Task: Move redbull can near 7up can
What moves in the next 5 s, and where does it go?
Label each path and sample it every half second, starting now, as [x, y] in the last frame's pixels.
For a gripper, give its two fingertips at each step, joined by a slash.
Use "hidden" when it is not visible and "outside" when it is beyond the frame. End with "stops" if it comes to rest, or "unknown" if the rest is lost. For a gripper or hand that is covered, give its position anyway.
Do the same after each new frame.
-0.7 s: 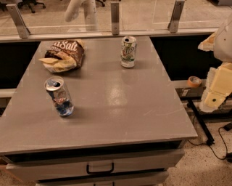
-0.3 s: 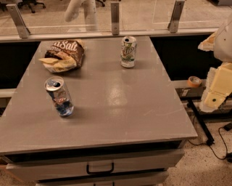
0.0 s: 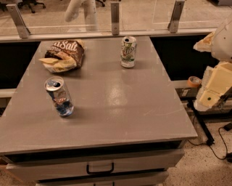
robot gripper: [194, 47]/[198, 108] [171, 49]/[171, 108] [145, 47]/[140, 105] [138, 48]/[133, 106] [118, 56]/[111, 113] [96, 63]/[86, 118] [86, 63]/[73, 118] [81, 66]/[64, 120] [71, 76]/[57, 116] [63, 87]/[51, 108] [66, 85]/[53, 101]

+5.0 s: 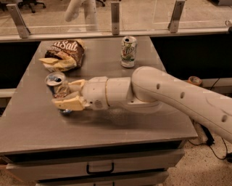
blue and silver Red Bull can: [60, 93] [79, 80] [91, 74] [99, 70] [113, 64] [128, 58] [136, 60] [141, 62] stops
robot gripper: [66, 85]/[53, 101] [84, 74]/[71, 88] [96, 68]/[83, 81] [104, 65]/[91, 78] [118, 60]/[105, 71] [133, 54]/[119, 64] [142, 56]/[128, 65] [147, 59]/[132, 68] [149, 60]/[130, 71] [157, 57]/[125, 80] [167, 52]/[125, 83]

